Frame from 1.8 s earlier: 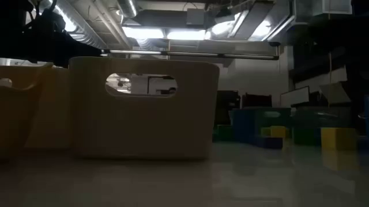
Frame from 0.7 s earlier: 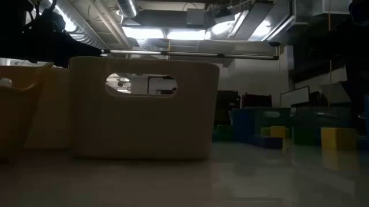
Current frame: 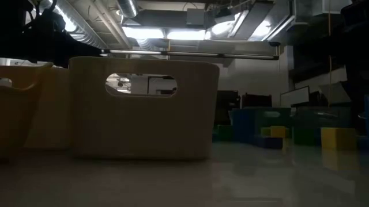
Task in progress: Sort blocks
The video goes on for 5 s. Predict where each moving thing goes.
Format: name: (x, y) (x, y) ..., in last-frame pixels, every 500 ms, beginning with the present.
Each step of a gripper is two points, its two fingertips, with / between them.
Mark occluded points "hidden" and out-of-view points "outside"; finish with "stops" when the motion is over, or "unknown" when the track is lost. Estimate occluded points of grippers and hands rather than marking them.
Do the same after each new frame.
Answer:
robot's left gripper: (103, 59)/(102, 54) (101, 39)/(101, 31) (91, 42)/(96, 37) (88, 66)/(94, 66) (86, 90)/(92, 91) (86, 103)/(90, 104) (81, 116)/(83, 117) (78, 116)/(81, 118) (79, 116)/(81, 118) (75, 125)/(76, 127) (75, 126)/(75, 127)
robot's right gripper: (313, 38)/(300, 43) (311, 36)/(299, 41) (304, 38)/(295, 44) (304, 23)/(295, 32) (304, 25)/(295, 33) (303, 34)/(295, 42) (303, 34)/(295, 42) (303, 38)/(295, 44) stops

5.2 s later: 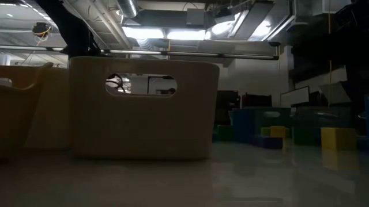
blue rectangular block: (323, 136) (323, 136) (323, 136) (323, 136) (323, 136) (323, 136) (323, 136) (323, 136) (323, 136) (323, 136) (312, 127)
robot's left gripper: (75, 125)/(76, 126) (87, 103)/(89, 101) (85, 82)/(87, 76) (94, 80)/(93, 73) (97, 84)/(98, 78) (102, 92)/(104, 86) (116, 90)/(118, 81) (132, 84)/(132, 75) stops
robot's right gripper: (303, 40)/(295, 47) (303, 40)/(295, 47) (303, 40)/(295, 47) (303, 39)/(295, 46) (303, 32)/(294, 40) (306, 27)/(296, 35) (298, 39)/(295, 48) (306, 95)/(308, 99) (309, 124)/(314, 123) (318, 134)/(322, 133) (316, 137)/(318, 136)

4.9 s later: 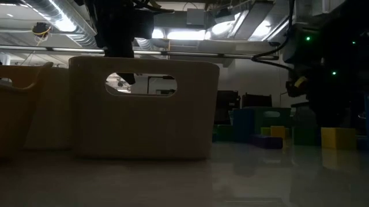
blue rectangular block: (323, 136) (265, 90) (238, 60) (226, 50) (223, 54) (220, 58) (217, 58) (215, 57) (213, 55) (212, 53) (211, 51)
robot's left gripper: (133, 84)/(133, 75) (151, 72)/(153, 62) (187, 49)/(194, 35) (195, 41)/(202, 27) (198, 44)/(204, 31) (209, 49)/(216, 36) (206, 58)/(213, 46) (205, 58)/(213, 46) (206, 55)/(213, 43) (206, 54)/(213, 43) (207, 53)/(214, 40)
robot's right gripper: (323, 141)/(325, 140) (260, 87)/(261, 89) (224, 48)/(223, 50) (222, 47)/(221, 48) (219, 43)/(219, 44) (213, 55)/(213, 55) (212, 60)/(213, 59) (209, 55)/(210, 55) (209, 54)/(210, 54) (207, 51)/(208, 50) (205, 48)/(207, 48)

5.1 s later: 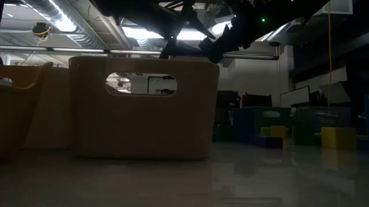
blue rectangular block: (211, 50) (211, 54) (200, 51) (127, 45) (85, 49) hidden hidden hidden hidden hidden hidden
blue rectangular block: (244, 125) (244, 125) (244, 125) (244, 125) (244, 125) (243, 124) (239, 129) (236, 133) (236, 133) (221, 110) (180, 57)
green block: (224, 133) (224, 133) (224, 133) (224, 133) (224, 133) (223, 133) (217, 132) (214, 132) stops
robot's left gripper: (207, 55)/(215, 40) (211, 59)/(216, 50) (200, 54)/(205, 47) (120, 46)/(120, 35) (90, 57)/(88, 43) (87, 76)/(84, 63) (88, 75)/(85, 62) (91, 75)/(87, 61) (114, 70)/(111, 57) (156, 55)/(163, 39) (145, 49)/(152, 36)
robot's right gripper: (205, 47)/(207, 48) (207, 52)/(209, 51) (207, 50)/(209, 50) (234, 74)/(228, 73) (246, 105)/(234, 103) (249, 106)/(235, 104) (257, 106)/(241, 105) (242, 126)/(235, 123) (241, 138)/(237, 136) (213, 105)/(211, 103) (179, 56)/(180, 55)

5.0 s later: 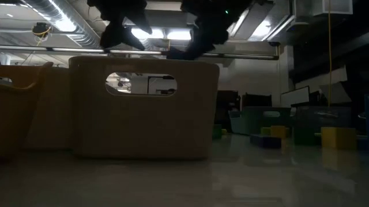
blue rectangular block: (180, 57) (168, 41) (163, 35) (160, 39) (101, 47) (84, 43) hidden hidden hidden hidden hidden
robot's left gripper: (145, 49)/(152, 36) (157, 43)/(164, 29) (160, 41)/(166, 30) (157, 43)/(161, 36) (87, 50)/(88, 40) (75, 53)/(74, 39) (75, 61)/(73, 46) (79, 62)/(77, 47) (80, 62)/(79, 48) (84, 64)/(83, 51) (84, 64)/(83, 51)
robot's right gripper: (179, 56)/(180, 55) (168, 42)/(170, 41) (163, 34)/(166, 34) (164, 36)/(168, 36) (208, 55)/(206, 51) (227, 85)/(221, 84) (226, 108)/(214, 103) (219, 124)/(207, 118) (217, 133)/(209, 129) (218, 134)/(210, 129) (213, 124)/(208, 122)

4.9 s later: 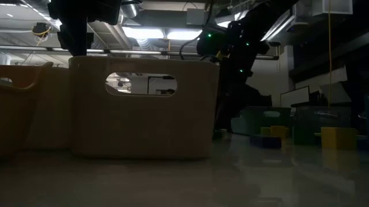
green block: (214, 132) (214, 132) (216, 125) (217, 117) (220, 105) (244, 102) hidden hidden hidden hidden hidden
robot's left gripper: (84, 64)/(83, 51) (84, 64)/(83, 51) (84, 64)/(84, 51) (100, 68)/(103, 60) (118, 75)/(124, 70) (120, 82)/(126, 80) (115, 84)/(121, 83) (112, 99)/(118, 100) (107, 120)/(112, 122) stops
robot's right gripper: (214, 125)/(209, 122) (218, 126)/(214, 122) (221, 137)/(217, 133) (223, 133)/(221, 131) (228, 96)/(225, 94) (248, 94)/(246, 92) (262, 99)/(263, 98) (260, 100)/(262, 100) (259, 100)/(261, 100) stops

